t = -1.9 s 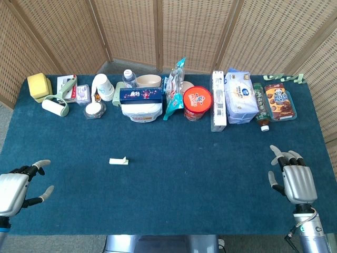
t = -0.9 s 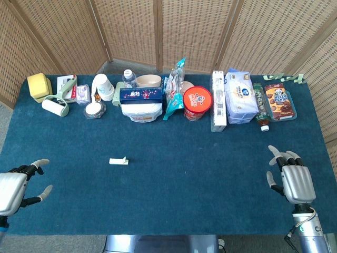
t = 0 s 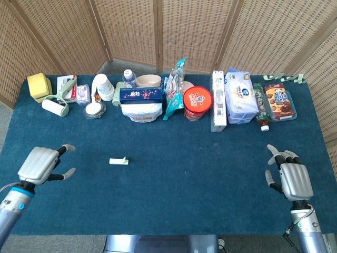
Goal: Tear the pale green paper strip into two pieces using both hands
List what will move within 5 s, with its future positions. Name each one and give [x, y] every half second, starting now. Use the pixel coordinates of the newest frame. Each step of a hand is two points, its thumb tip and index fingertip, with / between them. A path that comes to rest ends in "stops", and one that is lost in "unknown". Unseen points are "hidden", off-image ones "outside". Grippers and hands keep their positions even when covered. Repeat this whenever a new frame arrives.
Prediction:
left robot hand: [75, 169]/[74, 149] [88, 166]/[94, 152] [96, 166]/[101, 153] [105, 166]/[109, 155] [110, 167]/[114, 156] [112, 166]/[115, 157] [113, 165]/[115, 158] [113, 165]/[115, 158] [113, 165]/[116, 158] [114, 165]/[116, 158] [113, 160]/[115, 154]
right robot hand: [267, 171]/[267, 145] [267, 169]/[268, 143] [267, 168]/[268, 143] [270, 169]/[270, 144] [273, 170]/[275, 145] [275, 171]/[277, 146] [276, 172]/[279, 146] [276, 172]/[280, 146] [277, 172]/[280, 146] [278, 172]/[281, 147] [276, 171]/[279, 146]

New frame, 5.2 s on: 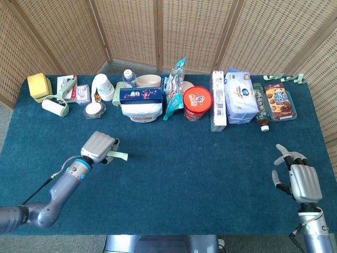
pale green paper strip: [117, 155] [118, 151] [121, 151] [127, 147] [136, 143] [145, 145] [152, 148] [157, 150] [160, 152] [162, 149] [163, 147]
thin pale green paper slip: [118, 154] [119, 150] [122, 149] [128, 145] [137, 142] [146, 143] [153, 146] [158, 149] [160, 150] [163, 148] [164, 146]
left robot hand: [112, 157]/[114, 151] [108, 154]/[111, 149] [111, 153]/[114, 148] [117, 148]/[119, 143] [125, 144]/[128, 139] [134, 145]/[136, 140] [141, 148]/[144, 143] [146, 151]/[149, 146] [148, 152]/[151, 147] [150, 150]/[153, 145] [151, 149]/[154, 143]
right robot hand: [274, 171]/[276, 145] [253, 164]/[255, 139] [237, 158]/[237, 133] [228, 158]/[229, 131] [218, 161]/[217, 136] [207, 159]/[204, 148] [190, 162]/[186, 149] [182, 165]/[176, 152] [180, 161]/[174, 148] [178, 160]/[172, 148] [176, 161]/[170, 149]

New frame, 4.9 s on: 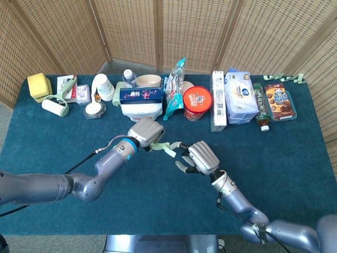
right robot hand: [176, 161]/[170, 149] [175, 161]/[168, 148] [171, 161]/[166, 149] [169, 160]/[165, 150] [168, 159]/[165, 150] [169, 158]/[165, 151] [171, 157]/[166, 150] [174, 156]/[168, 148] [175, 155]/[169, 148] [167, 160]/[161, 150] [165, 160]/[160, 152]

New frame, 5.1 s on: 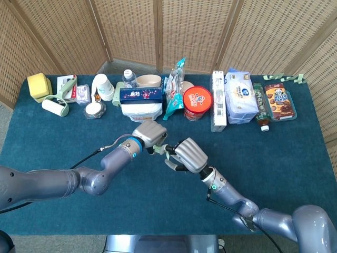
pale green paper strip: [162, 151] [160, 151] [160, 151] [160, 152] [160, 152] [160, 152] [159, 151] [154, 147] [148, 145] [145, 146] [145, 146]
thin pale green paper slip: [163, 150] [162, 151] [162, 151] [162, 152] [163, 153] [164, 153] [166, 152] [174, 151] [187, 149] [200, 149] [209, 151]
left robot hand: [155, 152]/[157, 147] [152, 152]/[155, 147] [152, 153]/[155, 147] [153, 153]/[155, 148] [153, 153]/[156, 148] [153, 153]/[156, 148] [152, 152]/[155, 147] [146, 149]/[149, 143] [140, 148]/[142, 142] [136, 149]/[139, 143] [136, 150]/[139, 144]
right robot hand: [165, 160]/[161, 152] [167, 159]/[163, 153] [167, 159]/[164, 154] [166, 159]/[164, 155] [166, 159]/[166, 156] [166, 159]/[167, 157] [169, 159]/[169, 156] [176, 157]/[177, 154] [187, 155]/[188, 152] [201, 154]/[202, 151] [212, 155]/[212, 148]

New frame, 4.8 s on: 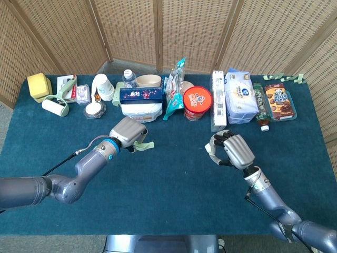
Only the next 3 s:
thin pale green paper slip: [209, 149] [210, 153] [200, 170] [196, 177] stops
left robot hand: [135, 150]/[138, 144] [137, 151]/[140, 144] [141, 150]/[143, 144] [145, 151]/[151, 136] [141, 148]/[147, 125] [93, 152]/[93, 125] [49, 167]/[42, 140]
right robot hand: [211, 154]/[212, 151] [214, 157]/[213, 143] [216, 158]/[220, 128] [217, 158]/[223, 121] [219, 157]/[224, 120] [234, 155]/[243, 120] [250, 161]/[262, 126]

